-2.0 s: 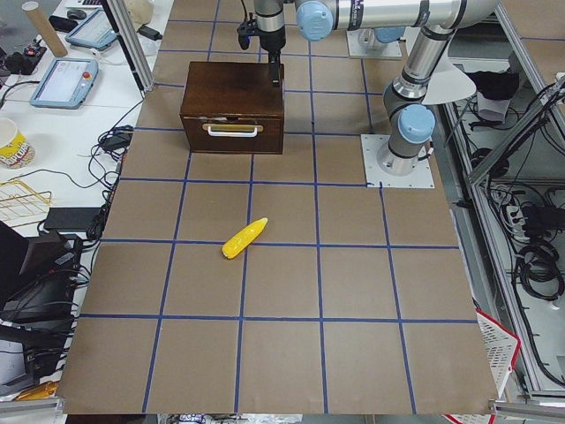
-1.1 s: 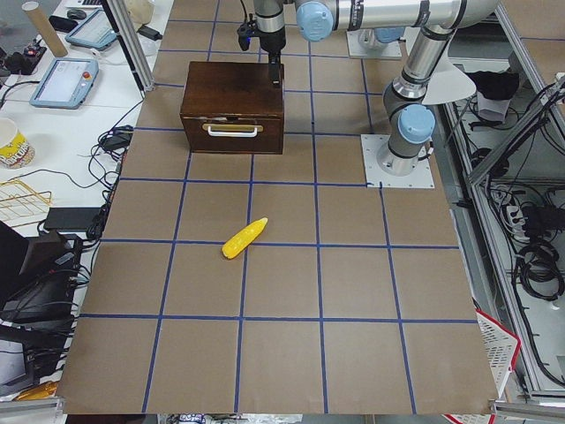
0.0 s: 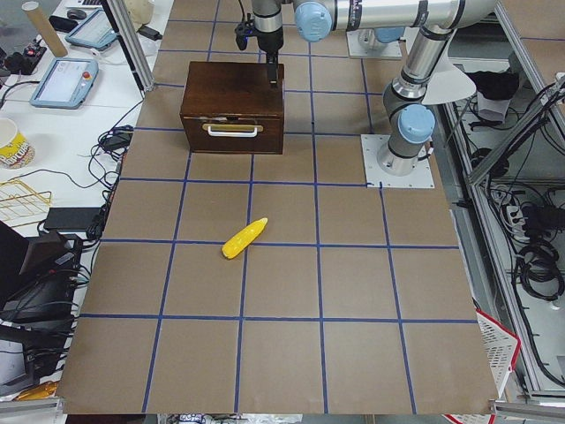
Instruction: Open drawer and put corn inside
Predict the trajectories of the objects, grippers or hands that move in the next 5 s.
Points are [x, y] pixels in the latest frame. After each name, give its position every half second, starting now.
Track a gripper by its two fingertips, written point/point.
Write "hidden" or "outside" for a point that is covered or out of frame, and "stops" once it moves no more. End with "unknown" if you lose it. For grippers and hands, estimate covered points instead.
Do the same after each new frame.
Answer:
black robot gripper: [274, 86]/[273, 79] [265, 99]/[264, 92] [255, 113]/[255, 105] [246, 126]/[246, 118] [238, 144]/[238, 136] [232, 152]/[232, 144] [226, 156]/[227, 148] [223, 159]/[224, 151] [227, 161]/[227, 153] stops

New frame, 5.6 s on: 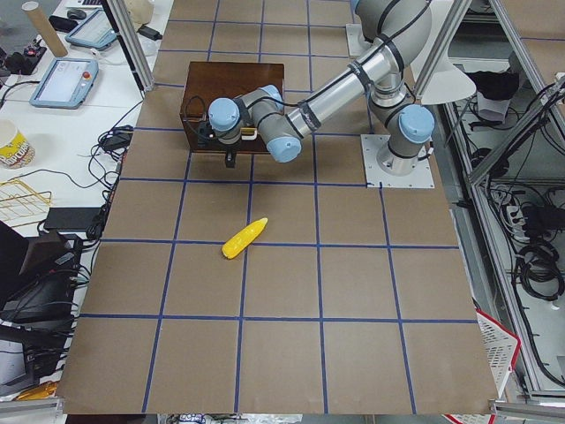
wooden drawer with white handle: [232, 131] [232, 132] [232, 133] [232, 135] [232, 137] [232, 139] [232, 140] [232, 142] stops
black robot gripper: [230, 167]/[230, 159] [230, 169]/[230, 161] [230, 171]/[230, 163] [231, 174]/[231, 166] [231, 177]/[231, 170] [231, 181]/[231, 173] [231, 184]/[231, 176] [230, 187]/[230, 179] [230, 190]/[230, 182] stops

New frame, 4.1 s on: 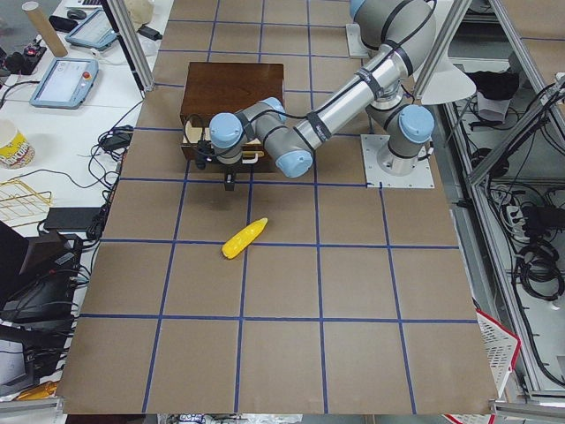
black robot gripper: [230, 190]/[230, 182] [228, 192]/[228, 184] [227, 193]/[227, 185] [227, 195]/[227, 187] [227, 197]/[227, 189] [229, 202]/[228, 193] [237, 217]/[233, 207] [244, 231]/[237, 222] [248, 240]/[240, 231] stops

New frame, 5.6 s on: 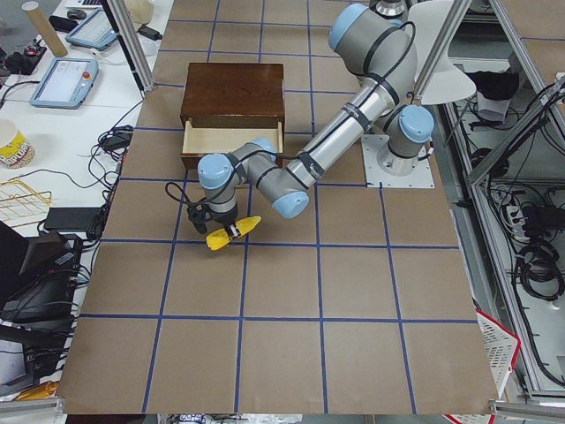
yellow corn cob: [232, 233] [222, 195] [216, 162] [220, 140] [223, 134] [224, 139] [226, 143] [227, 146] stops
black robot gripper: [235, 238]/[230, 229] [220, 200]/[217, 191] [212, 168]/[211, 158] [216, 145]/[215, 136] [218, 140]/[217, 131] [218, 145]/[217, 135] [217, 149]/[217, 139] [218, 136]/[218, 126] [220, 118]/[219, 110] [228, 101]/[228, 93] [241, 85]/[240, 78]

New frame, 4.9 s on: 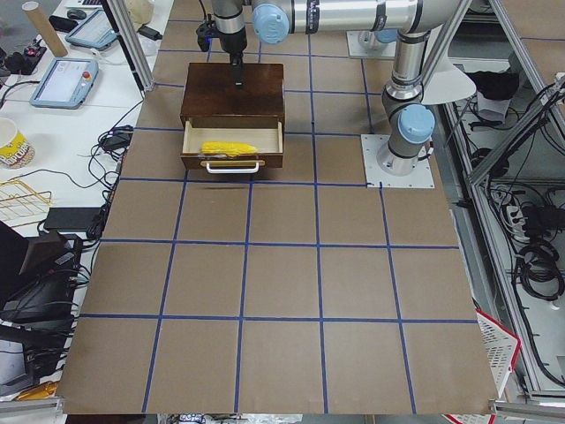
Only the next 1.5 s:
black robot gripper: [239, 87]/[238, 79] [248, 79]/[247, 72] [252, 76]/[251, 69] [252, 76]/[252, 69]

